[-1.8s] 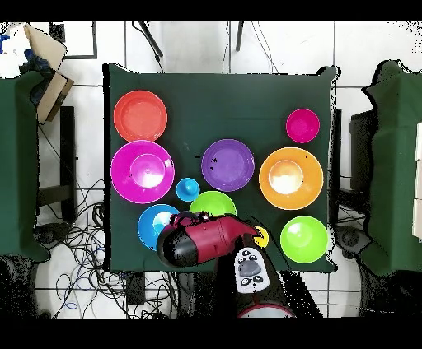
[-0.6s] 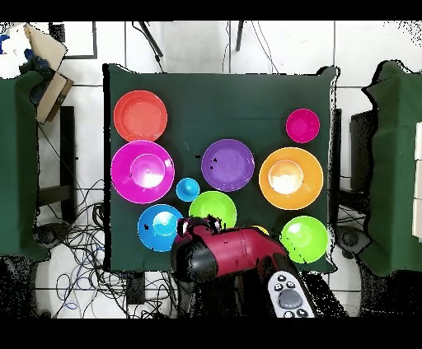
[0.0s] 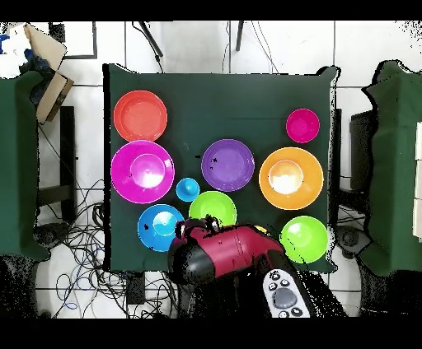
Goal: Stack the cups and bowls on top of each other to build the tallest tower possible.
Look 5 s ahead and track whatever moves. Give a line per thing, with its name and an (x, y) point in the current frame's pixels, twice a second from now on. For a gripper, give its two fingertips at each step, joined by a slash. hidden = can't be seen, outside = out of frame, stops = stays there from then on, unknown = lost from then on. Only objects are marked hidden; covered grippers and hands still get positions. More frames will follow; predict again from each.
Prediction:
gripper: (193, 217)/(207, 215) (184, 219)/(197, 216) (180, 219)/(193, 214) (182, 218)/(194, 213) (186, 218)/(199, 213) (189, 217)/(201, 212) (194, 216)/(205, 209) (200, 214)/(209, 207) (205, 215)/(214, 208) (212, 216)/(223, 210) (214, 222)/(225, 217)

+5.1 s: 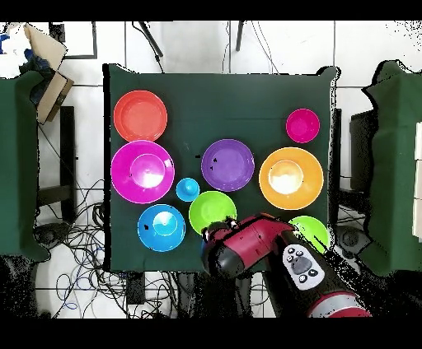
green bowl: (212, 214) (212, 214) (204, 224) (203, 227) (203, 228) (204, 228) (204, 227) (216, 228) (229, 225) (235, 218) (232, 208)
gripper: (212, 223)/(224, 218) (199, 226)/(210, 220) (178, 241)/(188, 234) (188, 250)/(197, 242) (197, 254)/(206, 247) (202, 250)/(211, 243) (199, 247)/(208, 240) (198, 243)/(203, 240) (210, 228)/(210, 228) (213, 222)/(213, 222) (208, 209)/(208, 209)

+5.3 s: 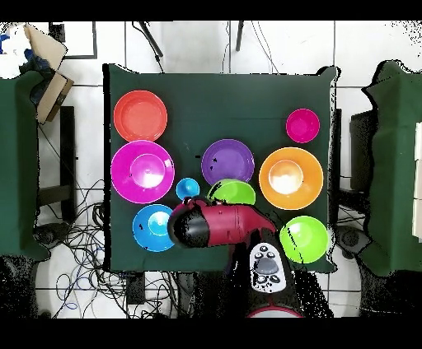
green bowl: (231, 199) (230, 185) (231, 173) (234, 171) (237, 171) (237, 174) (234, 185) (229, 202) (224, 213) (218, 218) (216, 219)
gripper: (208, 198)/(208, 198) (207, 183)/(207, 183) (209, 172)/(209, 172) (212, 169)/(212, 169) (215, 170)/(215, 170) (214, 172)/(214, 172) (210, 182)/(210, 182) (205, 202)/(205, 202) (200, 216)/(200, 216) (195, 221)/(201, 223) (192, 223)/(204, 225)

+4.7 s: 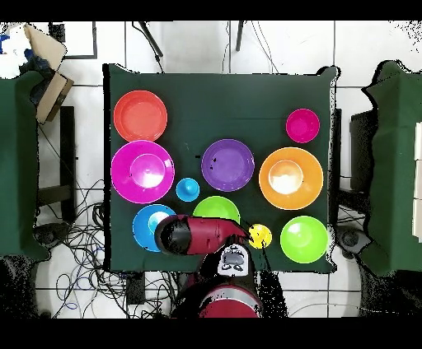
gripper: (192, 222)/(204, 225) (192, 221)/(204, 224) (191, 206)/(203, 210) (196, 182)/(208, 187) (198, 166)/(210, 171) (203, 155)/(215, 160) (207, 158)/(218, 163) (207, 162)/(218, 167) (207, 162)/(217, 167) (206, 159)/(217, 164) (206, 152)/(217, 158)

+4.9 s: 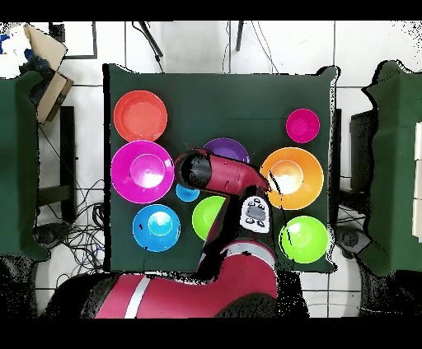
gripper: (206, 153)/(217, 158) (204, 150)/(216, 155) (204, 151)/(215, 156) (201, 151)/(213, 156) (201, 150)/(213, 155) (200, 148)/(211, 153) (199, 149)/(211, 154) (198, 157)/(209, 161) (204, 155)/(206, 156) (206, 153)/(208, 154) (208, 152)/(210, 152)

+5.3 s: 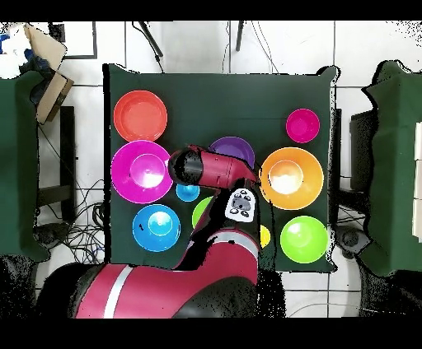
purple bowl: (230, 161) (230, 161) (230, 161) (230, 160) (227, 158) (225, 157) stops
gripper: (209, 152)/(210, 152) (209, 152)/(210, 152) (208, 152)/(209, 152) (208, 150)/(209, 150) (202, 147)/(214, 152) (203, 144)/(215, 148) (214, 123)/(226, 129) (218, 109)/(230, 115) (235, 112)/(248, 117) (273, 111)/(285, 117) (294, 96)/(306, 103)

